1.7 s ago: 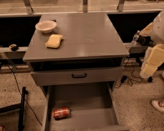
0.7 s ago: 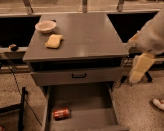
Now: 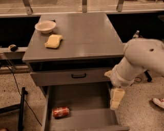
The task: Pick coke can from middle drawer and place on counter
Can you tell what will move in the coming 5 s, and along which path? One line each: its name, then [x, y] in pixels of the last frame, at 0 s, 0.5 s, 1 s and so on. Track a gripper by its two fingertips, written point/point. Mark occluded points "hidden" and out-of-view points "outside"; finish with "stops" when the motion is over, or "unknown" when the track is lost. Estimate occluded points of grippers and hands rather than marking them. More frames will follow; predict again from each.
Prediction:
robot gripper with beige fingers: [104, 74]/[113, 109] [100, 77]/[109, 111] [86, 82]/[97, 114] [74, 87]/[86, 117] [71, 88]/[83, 117] [68, 97]/[78, 123] [70, 100]/[76, 125] [69, 101]/[74, 126] [66, 103]/[70, 128] [62, 104]/[66, 129] [60, 106]/[63, 127]

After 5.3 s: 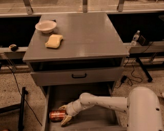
red coke can: [58, 115] [60, 111] [68, 107] [79, 102] [80, 102] [78, 92] [76, 82] [79, 65] [81, 49] [83, 38] [81, 35]
robot gripper with beige fingers: [59, 109]/[61, 125] [61, 105]/[63, 119] [68, 101]/[73, 115] [79, 96]/[82, 111] [80, 95]/[83, 110] [78, 84]/[83, 100] [75, 73]/[83, 91] [80, 58]/[83, 75] [85, 44]/[83, 60] [87, 35]/[82, 49] [86, 32]/[79, 45]

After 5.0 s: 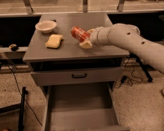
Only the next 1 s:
red coke can: [81, 35] [82, 36] [84, 40]
robot gripper with beige fingers: [86, 32]/[79, 45] [88, 30]/[79, 47] [94, 24]/[78, 53]

